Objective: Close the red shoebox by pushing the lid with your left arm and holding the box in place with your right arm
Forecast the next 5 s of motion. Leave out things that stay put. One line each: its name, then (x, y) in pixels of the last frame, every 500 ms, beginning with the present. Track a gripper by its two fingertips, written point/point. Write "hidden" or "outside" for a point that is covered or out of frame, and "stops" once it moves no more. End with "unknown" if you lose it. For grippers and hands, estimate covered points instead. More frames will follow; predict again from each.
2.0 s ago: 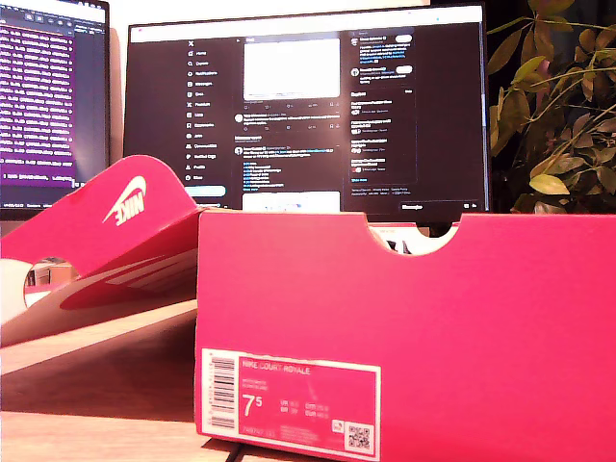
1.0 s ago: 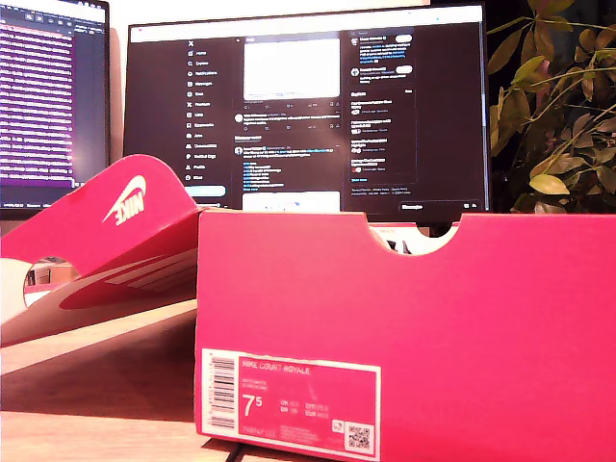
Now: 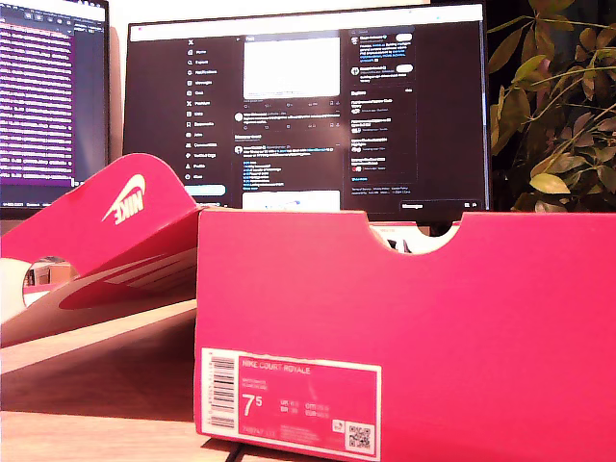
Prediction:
red shoebox lid: (98, 251) (98, 251) (98, 251) (102, 227) (106, 202) (118, 176) (166, 144) (214, 112) (252, 107) (321, 162) (398, 233)
left gripper: outside outside outside outside outside outside outside (111, 5)/(19, 85) (183, 1)/(85, 46) (242, 1)/(129, 69) (298, 3)/(167, 107)
right gripper: outside outside outside outside outside (610, 274)/(582, 151) (606, 274)/(578, 150) (602, 274)/(573, 148) (574, 250)/(577, 89) outside outside

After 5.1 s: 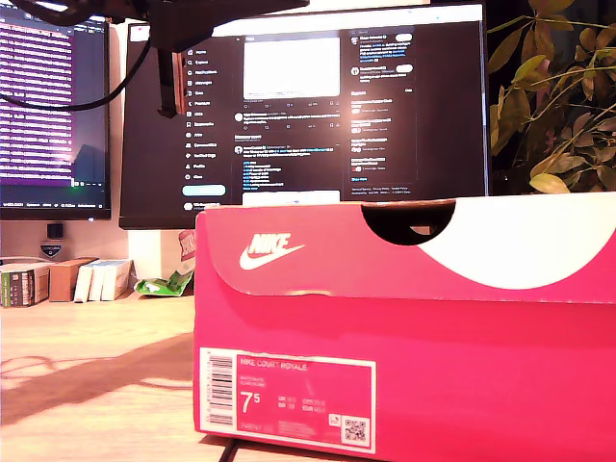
red shoebox lid: (414, 247) (414, 247) (413, 253) (412, 261) stops
left gripper: (309, 3)/(175, 115) (300, 9)/(169, 117) (284, 30)/(156, 120) (228, 76)/(134, 107) (126, 95)/(84, 82) (66, 82)/(29, 77) outside outside outside outside outside
right gripper: outside outside (535, 210)/(541, 14) (521, 186)/(525, 17) outside outside outside outside outside outside outside

